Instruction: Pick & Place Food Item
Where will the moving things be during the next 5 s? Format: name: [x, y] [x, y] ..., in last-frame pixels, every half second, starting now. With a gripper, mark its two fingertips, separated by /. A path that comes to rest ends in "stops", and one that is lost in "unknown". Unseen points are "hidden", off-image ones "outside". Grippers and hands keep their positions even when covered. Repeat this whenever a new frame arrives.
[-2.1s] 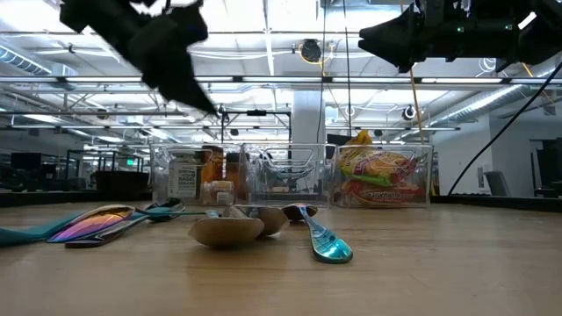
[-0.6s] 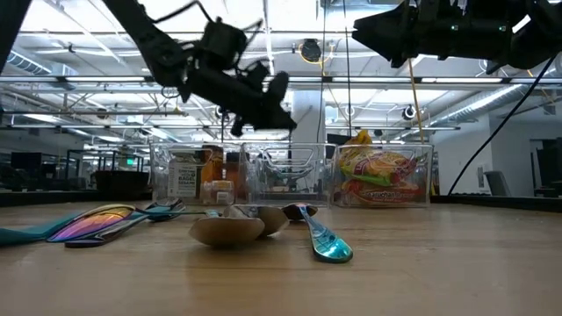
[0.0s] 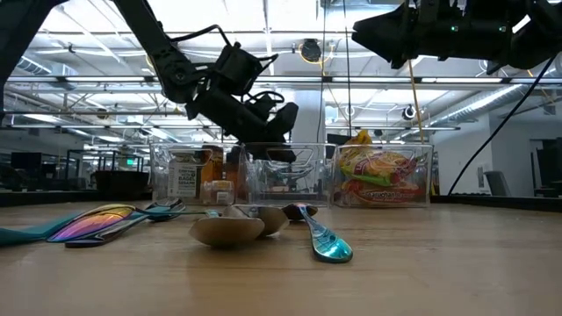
small silver spoon: [128, 223] [128, 223] [128, 223] [128, 223] [128, 223] [128, 223] [128, 223] [130, 210] [134, 219] [166, 205] [214, 172]
iridescent purple utensil: [112, 221] [112, 221] [112, 221] [112, 221] [112, 221] [112, 221] [112, 221] [127, 208] [132, 215] [164, 215] [206, 215]
large silver spoon: [259, 219] [259, 219] [259, 219] [259, 219] [259, 219] [259, 219] [259, 219] [259, 219] [259, 219] [261, 219] [270, 219]
robot's left gripper: [294, 158]/[296, 156] [293, 152]/[295, 151] [281, 98]/[286, 86] [203, 106]/[186, 84] [169, 170]/[153, 154] [174, 198]/[164, 187] [180, 216]/[169, 204] [172, 217]/[167, 212] [184, 203]/[184, 202] [205, 179]/[205, 179] [228, 126]/[228, 126]

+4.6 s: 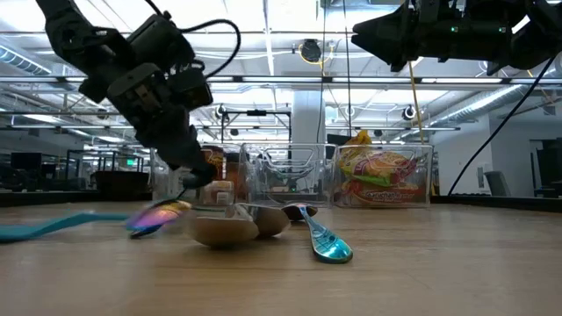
small silver spoon: [173, 202] [224, 165] [257, 121] [267, 103] [267, 97] [265, 101] [268, 97] [277, 84] [282, 88] [294, 129] [301, 146]
iridescent purple utensil: [171, 214] [215, 215] [224, 215] stops
large silver spoon: [262, 219] [273, 219] stops
robot's left gripper: [209, 170]/[209, 170] [233, 116]/[233, 116] [253, 73]/[253, 73] [261, 58]/[261, 58] [256, 52]/[256, 51] [254, 54]/[254, 54] [255, 52]/[255, 52] [237, 31]/[235, 28] [211, 32]/[211, 30] [217, 38]/[217, 36] [221, 45]/[221, 42]
robot's right gripper: [352, 28]/[351, 37] [352, 28]/[351, 37] [352, 31]/[351, 40] [313, 54]/[313, 66] [266, 94]/[268, 108] [256, 107]/[258, 114] [261, 109]/[261, 109] [270, 96]/[270, 96] [274, 81]/[274, 81] [287, 139]/[288, 139] [297, 154]/[297, 154]

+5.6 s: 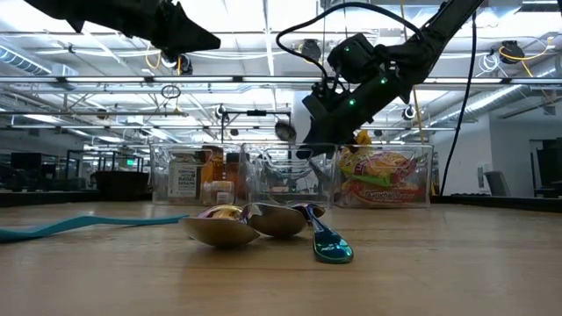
small silver spoon: [304, 154] [292, 195] stops
iridescent blue-handled spoon: [321, 232] [321, 232] [320, 233] [319, 234] [319, 235] [318, 238] [317, 240] [308, 236] [267, 215] [239, 163] [247, 95]
iridescent purple utensil: [224, 215] [224, 215] [224, 215] [224, 215] [224, 215] [220, 215] [216, 216] [204, 217] [177, 216] [156, 216] [156, 216]
large silver spoon: [222, 227] [222, 227] [222, 227] [222, 227] [222, 227] [219, 227] [217, 227] [213, 227] [177, 226] [148, 226] [146, 226]
large silver spoon: [275, 219] [275, 219] [275, 219] [275, 219] [275, 219] [272, 219] [270, 219] [263, 218] [247, 218] [234, 216] [233, 216]
robot's right gripper: [298, 155]/[299, 155] [292, 146]/[299, 150] [282, 96]/[287, 103] [289, 105]/[281, 111] [319, 219]/[300, 205] [329, 230]/[305, 213] [316, 232]/[288, 213] [292, 235]/[274, 220] [291, 227]/[285, 222] [300, 182]/[299, 182] [298, 113]/[298, 113]

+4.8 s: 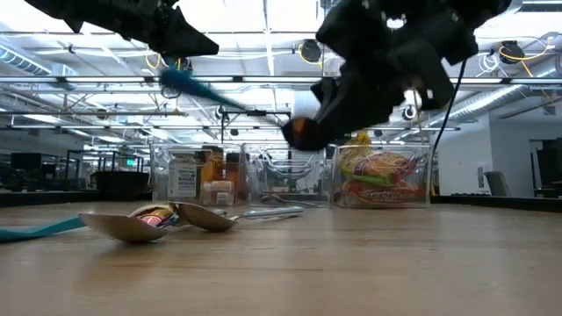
iridescent blue-handled spoon: [241, 109] [255, 75] [287, 81] [306, 102] [308, 125] [296, 126] [293, 144] [294, 180] [294, 187] stops
robot's left gripper: [219, 50]/[219, 48] [219, 50]/[219, 48] [219, 50]/[219, 48] [219, 50]/[219, 48] [219, 50]/[219, 48] [219, 50]/[219, 47] [219, 50]/[219, 47] [219, 50]/[219, 47] [219, 50]/[219, 47] [217, 47]/[216, 44] [174, 43]/[155, 17]
robot's right gripper: [302, 148]/[302, 148] [301, 102]/[301, 102] [330, 101]/[330, 101] [344, 111]/[344, 111] [329, 129]/[330, 129] [326, 135]/[326, 135] [324, 140]/[325, 140] [323, 142]/[325, 143] [320, 139]/[327, 142] [314, 90]/[320, 95] [314, 86]/[320, 91]

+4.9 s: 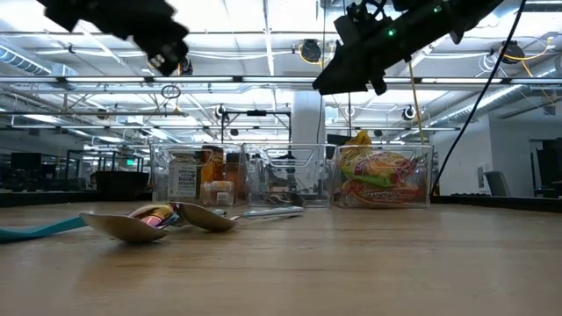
teal plastic utensil: [88, 225] [88, 225] [88, 225] [84, 222] [82, 219] [80, 216] [78, 215] [77, 214] [81, 209] [92, 197] [137, 165]
robot's left gripper: [194, 31]/[183, 16] [104, 112]/[36, 73] [126, 198]/[50, 190] [126, 221]/[65, 223] [132, 177]/[96, 171] [103, 215]/[102, 205] [69, 229]/[62, 229] [55, 224]/[58, 225] [78, 224]/[79, 224] [86, 216]/[86, 216] [153, 164]/[152, 163]

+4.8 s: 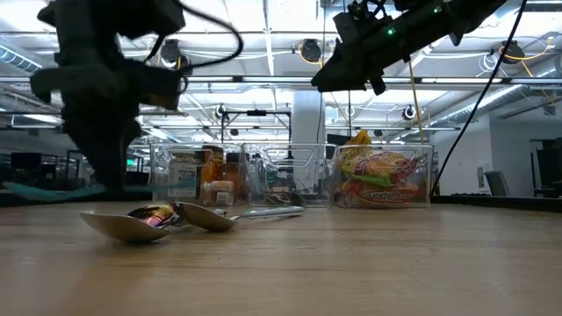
teal plastic utensil: [98, 190] [196, 128] [258, 86] [296, 58] [293, 88] [284, 111] [289, 131] [291, 142] [295, 170] [297, 184] [297, 186]
robot's left gripper: [117, 194]/[116, 194] [213, 127]/[212, 126] [283, 69]/[282, 68] [299, 51]/[299, 50] [293, 94]/[293, 94] [287, 106]/[289, 105] [289, 124]/[291, 123] [295, 135]/[299, 133] [291, 138]/[295, 136] [291, 135]/[295, 133] [283, 82]/[286, 78]
robot's right gripper: [313, 83]/[318, 88] [315, 81]/[320, 86] [342, 67]/[346, 72] [365, 43]/[368, 50] stops

